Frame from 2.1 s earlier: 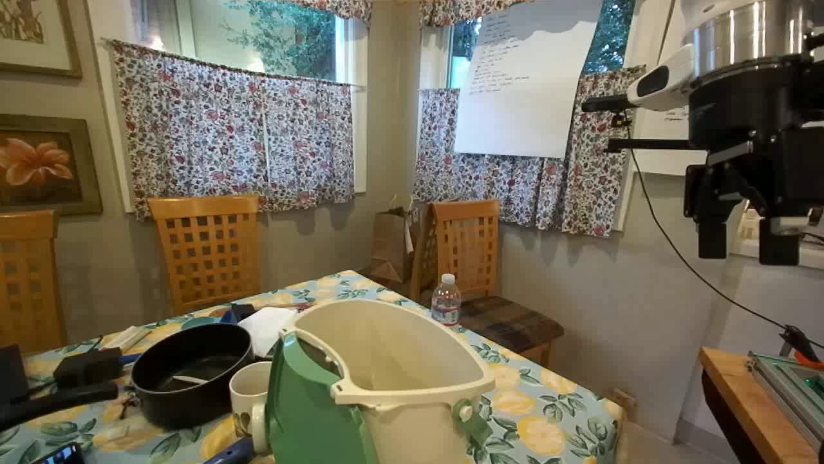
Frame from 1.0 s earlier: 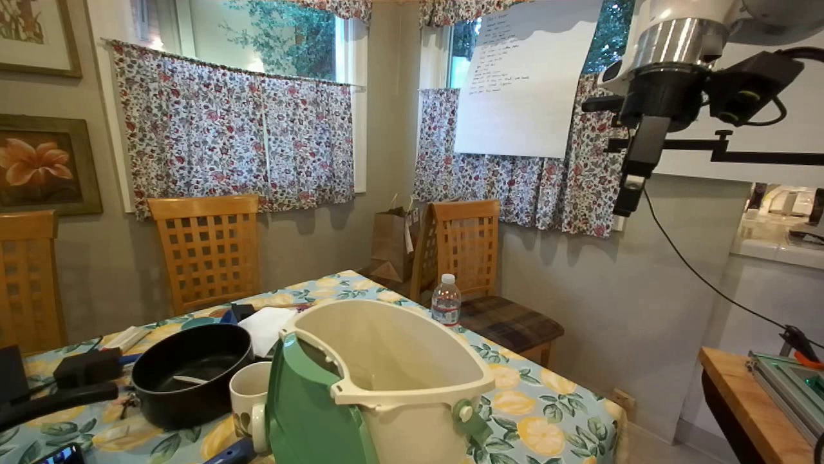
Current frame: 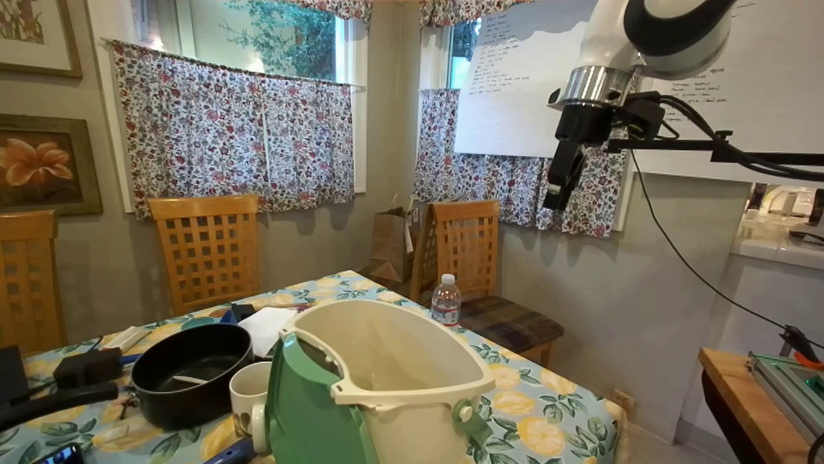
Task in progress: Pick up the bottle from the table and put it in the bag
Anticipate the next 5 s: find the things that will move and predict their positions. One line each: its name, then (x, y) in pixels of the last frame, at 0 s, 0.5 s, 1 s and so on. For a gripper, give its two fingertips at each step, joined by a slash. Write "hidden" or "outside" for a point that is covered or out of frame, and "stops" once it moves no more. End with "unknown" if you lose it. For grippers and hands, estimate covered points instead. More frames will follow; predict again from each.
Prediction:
gripper: (559, 209)/(549, 209) (536, 203)/(522, 203) (517, 215)/(500, 217) (497, 233)/(479, 239) (484, 250)/(467, 259) (477, 263)/(461, 272) (469, 272)/(455, 282) (454, 280)/(448, 285) (451, 284)/(450, 285) (454, 280)/(445, 287) (459, 273)/(444, 284)

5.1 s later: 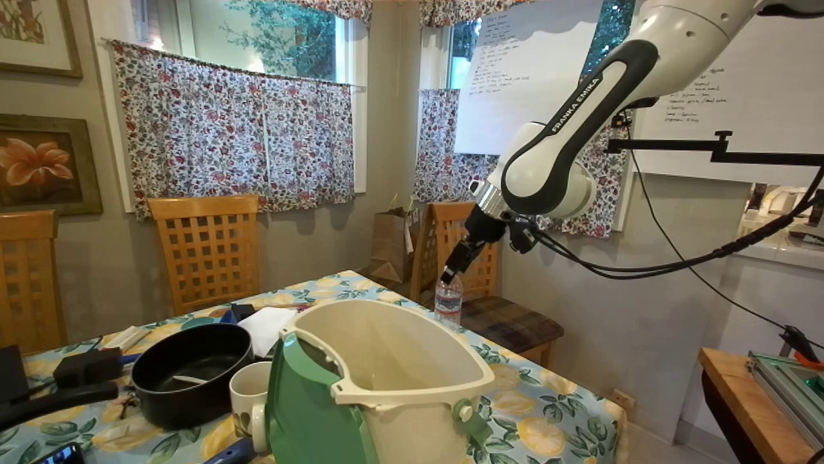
clear plastic water bottle: (448, 305) (448, 303) (448, 304) (448, 304) (442, 302) (421, 296) (407, 303) (397, 308) stops
gripper: (460, 272)/(445, 283) (467, 262)/(450, 272) (463, 263)/(447, 273) (461, 264)/(445, 275) (457, 274)/(447, 281) (448, 275)/(447, 276) (450, 273)/(445, 277) (457, 256)/(445, 263) (460, 248)/(441, 257) (445, 256)/(426, 265) (429, 270)/(412, 282)

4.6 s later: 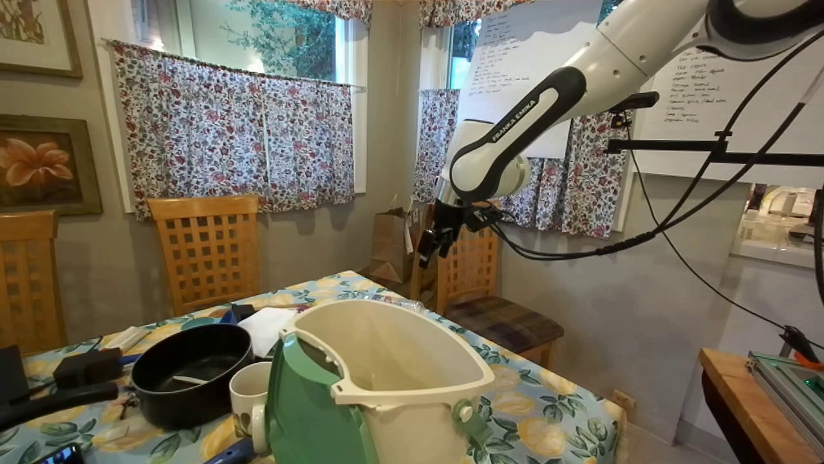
clear plastic water bottle: (398, 308) (398, 308) (397, 308) (395, 309) (392, 307) (382, 298) (373, 290) (373, 276) (378, 263) (392, 259) (399, 265)
gripper: (442, 257)/(424, 268) (427, 274)/(410, 287) (418, 288)/(404, 303) (409, 298)/(395, 311) (401, 305)/(392, 314) (394, 307)/(388, 312) (384, 295)/(379, 300) (384, 281)/(379, 286) (390, 264)/(386, 269) (409, 261)/(408, 267) (416, 258)/(416, 265)

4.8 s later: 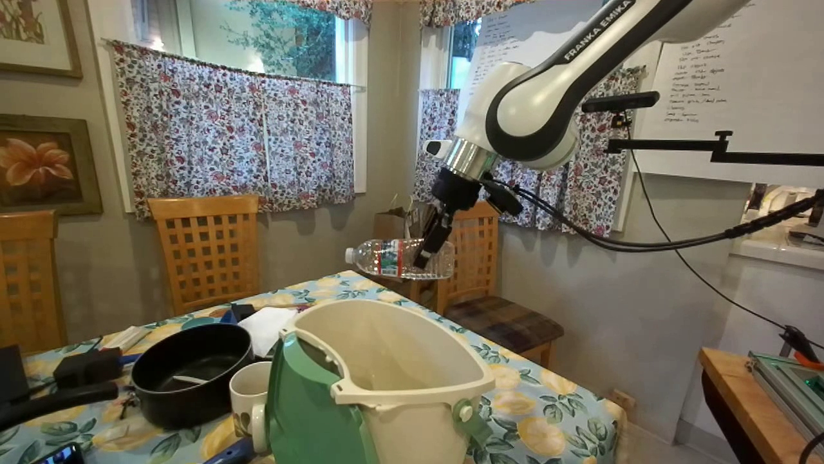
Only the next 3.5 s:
clear plastic water bottle: (402, 259) (395, 275) (389, 291) (385, 305) hidden (398, 402) stops
gripper: (418, 260)/(418, 267) (408, 259)/(409, 266) (406, 279)/(408, 286) (405, 307)/(406, 316) (394, 292)/(380, 298) (417, 272)/(399, 275) (447, 253)/(430, 258) (446, 255)/(429, 260)

